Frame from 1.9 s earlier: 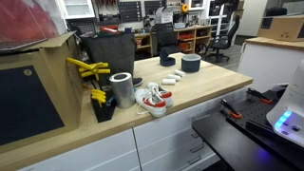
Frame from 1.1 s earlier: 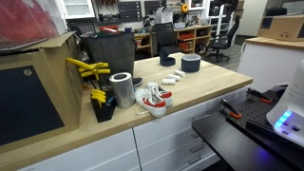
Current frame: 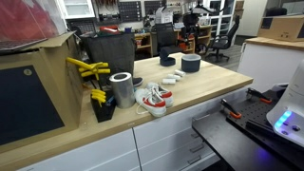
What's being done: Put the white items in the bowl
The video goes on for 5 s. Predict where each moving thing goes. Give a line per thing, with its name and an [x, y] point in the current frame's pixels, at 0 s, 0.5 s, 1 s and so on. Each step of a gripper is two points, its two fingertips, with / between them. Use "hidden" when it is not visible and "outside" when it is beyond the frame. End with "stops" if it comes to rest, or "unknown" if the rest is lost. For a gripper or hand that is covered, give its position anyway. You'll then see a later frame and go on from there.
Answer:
white cylindrical roll: [174, 77] [174, 77] [174, 77] [174, 77] [174, 77] [174, 75] [174, 71] [177, 66] [185, 59] [192, 51] [192, 52]
gripper: [196, 43]/[188, 45] [194, 45]/[186, 47] [189, 50]/[181, 52] [181, 68]/[173, 72] [180, 74]/[173, 78] [177, 78]/[174, 80] [175, 76]/[173, 77] [181, 64]/[179, 65] [189, 55]/[186, 56] [196, 52]/[193, 53] [196, 53]/[193, 53]

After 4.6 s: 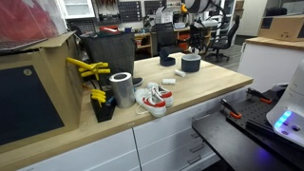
white cylindrical roll: [194, 50] [192, 53] [190, 55] [189, 57] hidden hidden hidden hidden hidden hidden hidden
gripper: [196, 52]/[194, 53] [196, 52]/[193, 53] [193, 53]/[191, 53] [193, 53]/[188, 54] [188, 48]/[180, 52] [180, 51]/[172, 55] [175, 59]/[169, 62] [175, 60]/[169, 62] [177, 64]/[172, 67] [175, 73]/[171, 77] [174, 81]/[172, 85]

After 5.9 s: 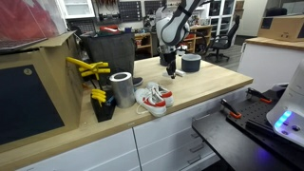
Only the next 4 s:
white cylindrical roll: [169, 75] [173, 65] [176, 61] [175, 65] [173, 71] [172, 77] stops
gripper: [174, 77]/[173, 79] [178, 67]/[177, 69] [181, 64]/[179, 65] [179, 73]/[177, 74] [179, 75]/[174, 77] [183, 64]/[174, 67] [187, 57]/[177, 61] [190, 47]/[180, 51] [195, 36]/[184, 40]

